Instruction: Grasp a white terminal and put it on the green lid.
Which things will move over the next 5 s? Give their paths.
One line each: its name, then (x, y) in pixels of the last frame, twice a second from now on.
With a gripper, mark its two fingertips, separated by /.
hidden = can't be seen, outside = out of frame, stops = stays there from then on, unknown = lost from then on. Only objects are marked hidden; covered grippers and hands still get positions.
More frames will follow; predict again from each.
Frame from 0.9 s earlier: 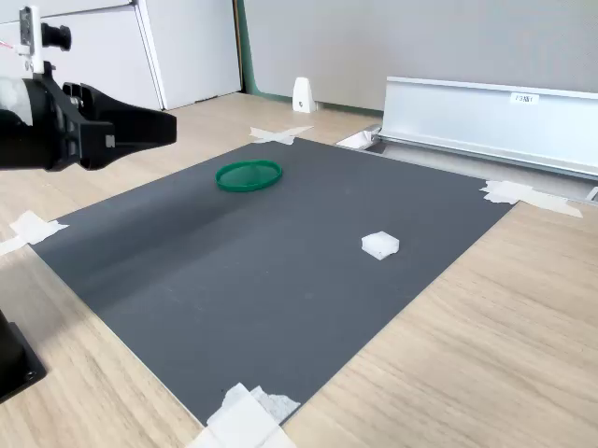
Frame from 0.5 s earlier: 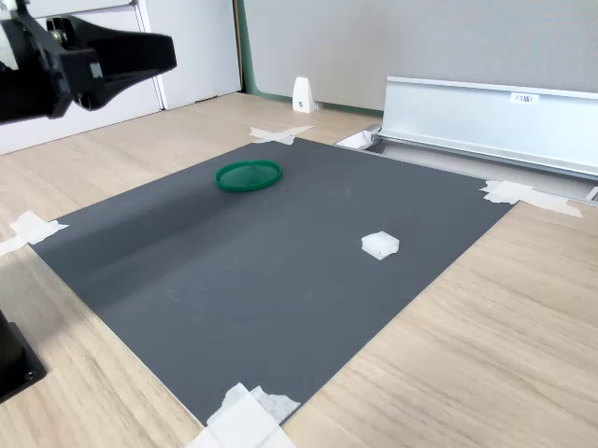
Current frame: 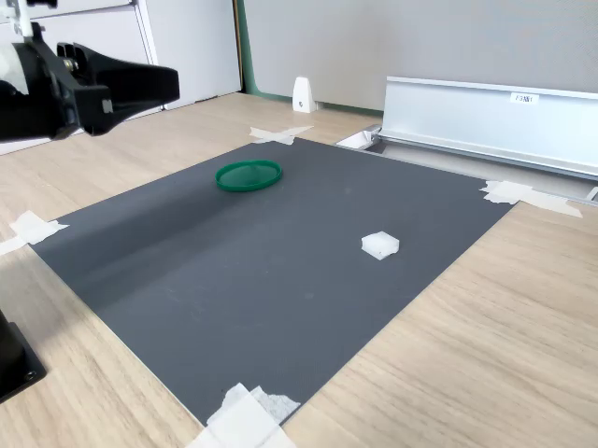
white terminal block: (380, 245) (380, 245) (380, 245) (380, 245) (380, 245) (380, 245) (380, 245) (370, 233) (332, 190) (239, 142) (244, 159)
gripper: (167, 83)/(167, 83) (175, 85)/(175, 85) (175, 146)/(175, 146) (194, 143)/(207, 145) (229, 144)/(301, 159) (321, 192)/(402, 210) (339, 225)/(415, 247) (353, 236)/(407, 252) (320, 185)/(354, 192) (217, 142)/(245, 141) (232, 156)/(258, 153)

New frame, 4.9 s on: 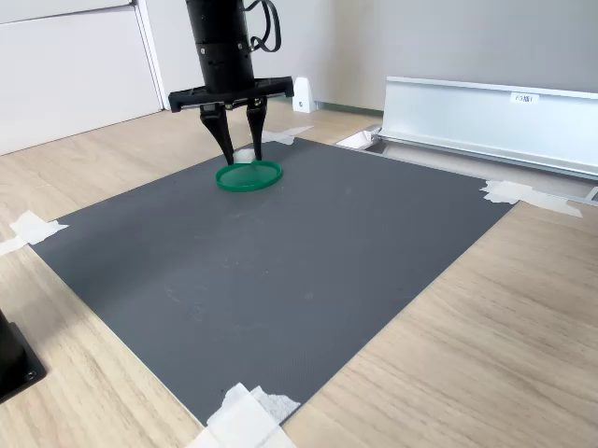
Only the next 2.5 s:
white terminal block: (244, 156) (246, 173) stops
gripper: (231, 156)/(257, 153) (220, 157)/(273, 150) (265, 105)/(296, 101) outside (171, 64)/(172, 64) (160, 120)/(160, 120)

